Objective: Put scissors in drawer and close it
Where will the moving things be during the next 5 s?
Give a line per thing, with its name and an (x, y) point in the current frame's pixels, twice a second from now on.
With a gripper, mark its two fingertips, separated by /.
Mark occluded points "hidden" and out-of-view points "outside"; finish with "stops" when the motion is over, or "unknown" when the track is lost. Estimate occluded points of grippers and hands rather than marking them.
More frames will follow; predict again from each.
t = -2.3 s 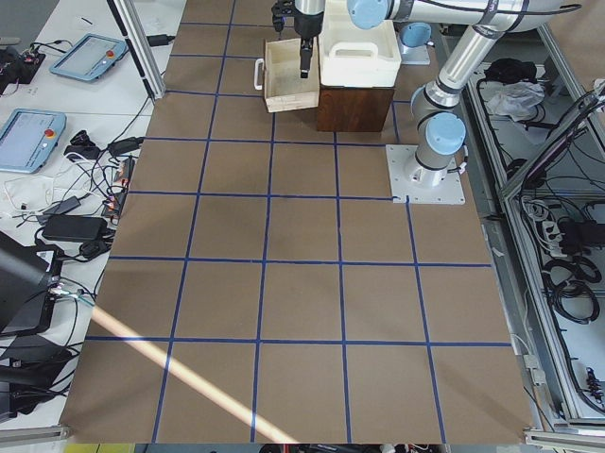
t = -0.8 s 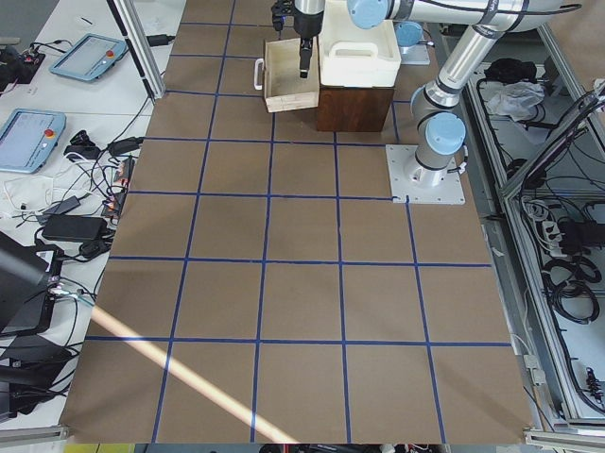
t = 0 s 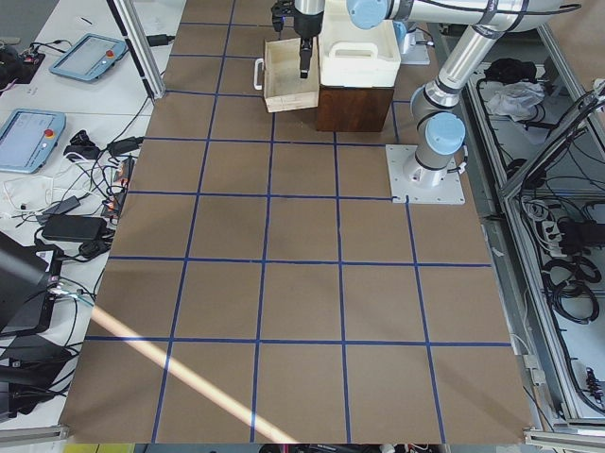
orange-handled scissors: hidden hidden hidden hidden hidden hidden hidden hidden hidden (285, 26) (286, 41)
robot's right gripper: outside outside (311, 5)/(295, 3) (309, 8)/(295, 6) (304, 7)/(298, 7) (300, 1)/(295, 0) outside outside outside (289, 24)/(281, 24) (287, 51)/(279, 51)

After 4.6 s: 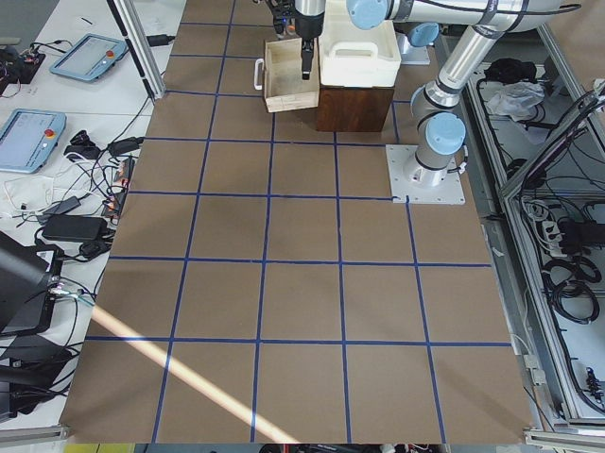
orange-handled scissors: (285, 26) (286, 45) (286, 64) (286, 74) (286, 78) stops
robot's left gripper: (307, 80)/(308, 61) (307, 80)/(308, 61) (307, 80)/(308, 61) (307, 80)/(308, 61) (307, 80)/(308, 61) (307, 80)/(308, 60) (304, 81)/(305, 61) (302, 84)/(303, 65) (285, 91)/(285, 71) (263, 91)/(263, 72) (249, 90)/(250, 72)
robot's right gripper: (288, 30)/(280, 30) (287, 56)/(279, 55) (287, 67)/(279, 66) (287, 68)/(280, 68) (294, 66)/(273, 64) (290, 42)/(267, 37) outside outside outside outside outside

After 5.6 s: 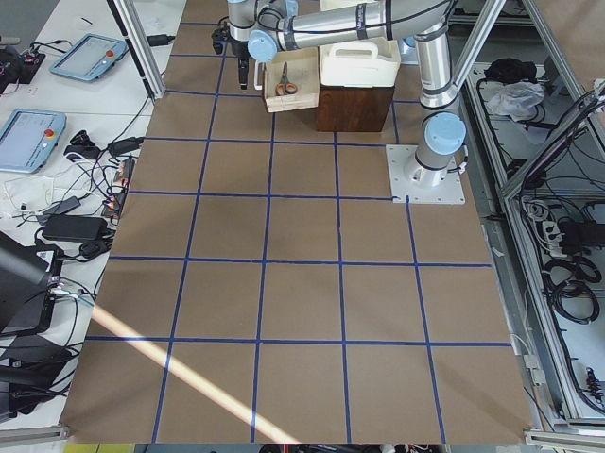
robot's left gripper: (244, 89)/(245, 71) (246, 91)/(245, 75) (250, 96)/(247, 80) (254, 98)/(250, 83) (257, 98)/(252, 83) (260, 96)/(255, 81) (261, 94)/(257, 79) (262, 92)/(256, 77) (263, 89)/(258, 74) (266, 86)/(261, 71) (269, 86)/(263, 72)

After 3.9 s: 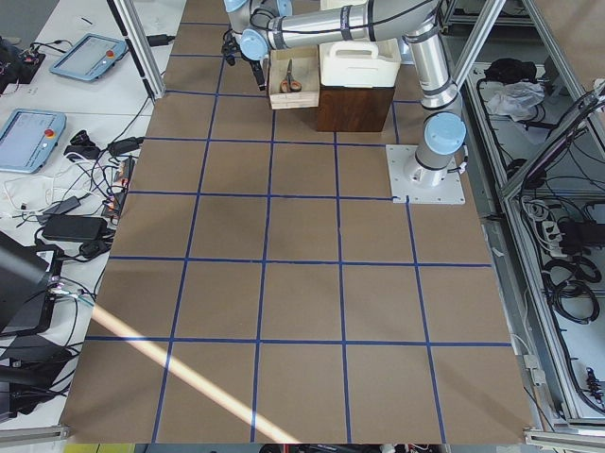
orange-handled scissors: (290, 78) (292, 78) (293, 78) (294, 78) (294, 78) (296, 78) (300, 78) (303, 77) (307, 77) (312, 77) hidden
wooden drawer with white handle: (295, 72) (296, 72) (298, 72) (299, 72) (299, 72) (301, 72) (304, 71) (308, 71) (312, 71) (317, 71) (322, 72)
robot's left gripper: (263, 90)/(258, 75) (266, 87)/(260, 72) (269, 86)/(263, 72) (265, 88)/(260, 73) (263, 90)/(258, 75) (269, 89)/(263, 74) (273, 85)/(267, 71) (277, 82)/(271, 68) (281, 83)/(275, 69) (287, 84)/(281, 70) (294, 83)/(288, 70)

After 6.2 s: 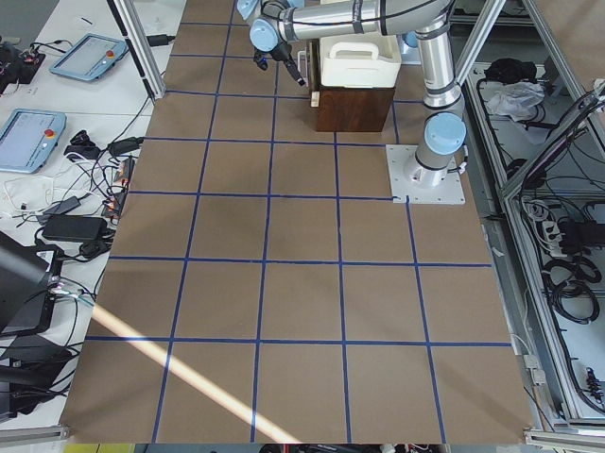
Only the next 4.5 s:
robot's left gripper: (304, 84)/(298, 72) (306, 84)/(300, 72) (308, 85)/(302, 74) (310, 86)/(304, 74) (312, 85)/(305, 74) (303, 84)/(296, 72) (273, 81)/(269, 63) (259, 72)/(261, 53) (260, 74)/(264, 56) (272, 77)/(276, 57)

